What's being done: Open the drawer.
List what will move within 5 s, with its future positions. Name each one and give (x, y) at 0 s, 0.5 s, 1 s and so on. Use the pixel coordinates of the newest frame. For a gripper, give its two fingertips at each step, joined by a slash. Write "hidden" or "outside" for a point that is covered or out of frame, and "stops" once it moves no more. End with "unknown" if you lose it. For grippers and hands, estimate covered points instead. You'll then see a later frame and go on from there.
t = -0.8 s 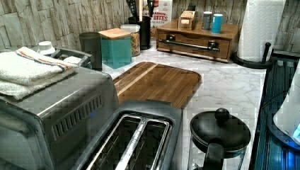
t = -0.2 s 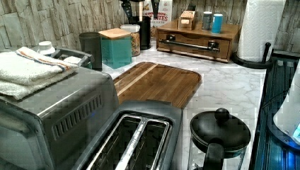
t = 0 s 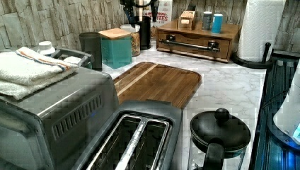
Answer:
black robot gripper: (134, 27)/(155, 24) (151, 34)/(165, 29) (166, 34)/(176, 28) (177, 27)/(187, 21) (177, 39)/(184, 31) (179, 52)/(184, 43) (180, 52)/(184, 43) (180, 51)/(184, 42) (179, 52)/(184, 43) (179, 52)/(185, 44) (179, 57)/(185, 49)

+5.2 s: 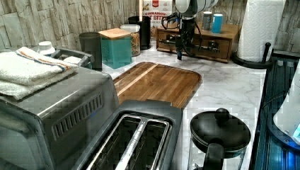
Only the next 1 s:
black robot gripper: (180, 60)/(185, 51) (178, 59)/(184, 51) (172, 61)/(179, 53)

